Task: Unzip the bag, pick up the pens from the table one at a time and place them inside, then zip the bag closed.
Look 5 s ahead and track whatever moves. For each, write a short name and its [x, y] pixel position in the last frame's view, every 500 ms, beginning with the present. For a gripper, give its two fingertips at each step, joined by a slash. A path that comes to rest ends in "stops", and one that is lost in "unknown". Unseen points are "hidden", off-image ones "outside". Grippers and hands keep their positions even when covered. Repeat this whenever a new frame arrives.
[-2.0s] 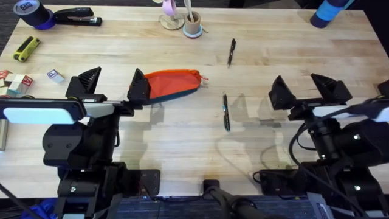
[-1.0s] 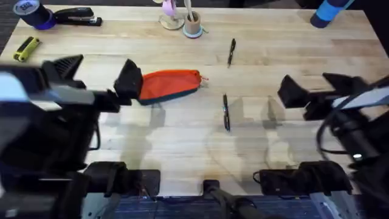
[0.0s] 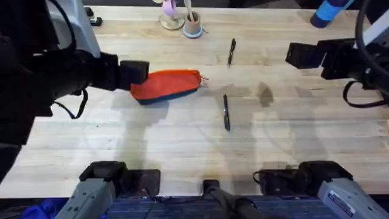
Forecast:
robot's left gripper: [101, 57]/[138, 65] [109, 65]/[140, 86] [97, 65]/[127, 88] [83, 62]/[115, 84] [109, 71]/[128, 97] [117, 74]/[132, 100] [114, 71]/[130, 97] [122, 77]/[134, 100] [133, 77]/[143, 99] [141, 81]/[142, 85] [142, 83]/[142, 83]
robot's right gripper: [294, 46]/[332, 44] [296, 39]/[335, 36] [296, 39]/[335, 36] [296, 39]/[335, 36] [296, 40]/[335, 36] [296, 40]/[335, 37] [296, 40]/[335, 37] [296, 40]/[335, 37] [296, 40]/[335, 37] [296, 40]/[335, 37] [279, 43]/[311, 38]

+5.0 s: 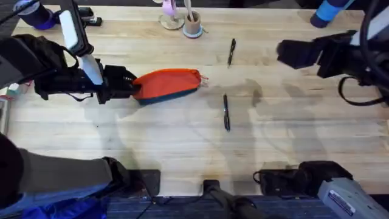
robot's right gripper: [279, 43]/[311, 38] [241, 62]/[257, 55] [222, 72]/[240, 55] [218, 71]/[236, 55] [208, 79]/[224, 64] [194, 78]/[209, 63] [188, 81]/[202, 66] [189, 78]/[197, 69] [193, 72]/[193, 72] stops

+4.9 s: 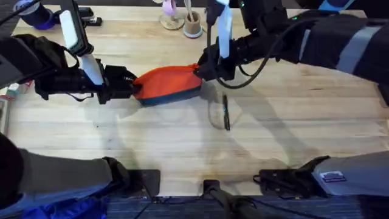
orange zippered pouch: [167, 85] [165, 84] [164, 84] [163, 85] [159, 83] [155, 84] [154, 83] [165, 87] stops
robot's right gripper: [193, 69]/[193, 69] [189, 71]/[189, 71] [185, 69]/[185, 69] [180, 75]/[180, 75] [165, 69]/[165, 69] [149, 76]/[149, 76] [143, 74]/[143, 65] [165, 79]/[170, 46] [182, 51]/[203, 27] [190, 64]/[214, 51] [188, 59]/[214, 52]

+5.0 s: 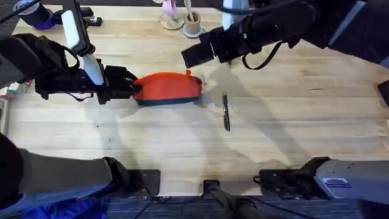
robot's right gripper: [188, 59]/[214, 52] [185, 48]/[213, 56] [185, 45]/[212, 60] [183, 53]/[209, 65] [179, 58]/[205, 66] [170, 67]/[196, 72] [180, 69]/[188, 71] [184, 70]/[184, 70] [182, 67]/[182, 67] [177, 64]/[177, 64] [173, 53]/[173, 53]

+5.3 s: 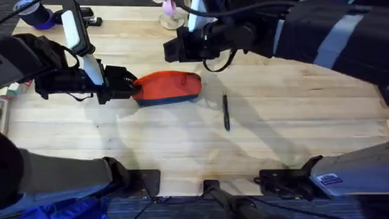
robot's right gripper: [168, 57]/[168, 57] [168, 48]/[178, 47] [173, 39]/[204, 34] [193, 44]/[227, 39] [209, 65]/[242, 64] [185, 83]/[216, 78] [175, 85]/[206, 80] [173, 86]/[202, 81] [165, 89]/[193, 84] [164, 88]/[188, 83] [172, 81]/[186, 79]

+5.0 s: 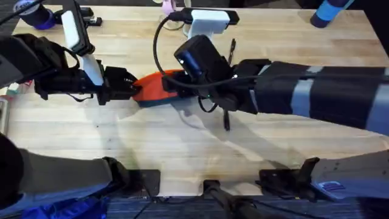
robot's left gripper: [142, 85]/[142, 85] [142, 86]/[142, 86] [142, 86]/[142, 86] [141, 86]/[141, 87] [141, 87]/[141, 87] [141, 87]/[141, 87] [138, 86]/[138, 86] [139, 86]/[139, 86] [139, 86]/[139, 86] [137, 73]/[146, 97] [134, 76]/[143, 99]
robot's right gripper: [172, 81]/[186, 79] [180, 79]/[181, 79] [173, 75]/[173, 75] [159, 78]/[159, 78] [149, 80]/[149, 80] [137, 85]/[137, 85] [126, 82]/[126, 82] [122, 83]/[135, 76] [137, 75]/[163, 60] [153, 77]/[178, 60] [154, 79]/[177, 57]

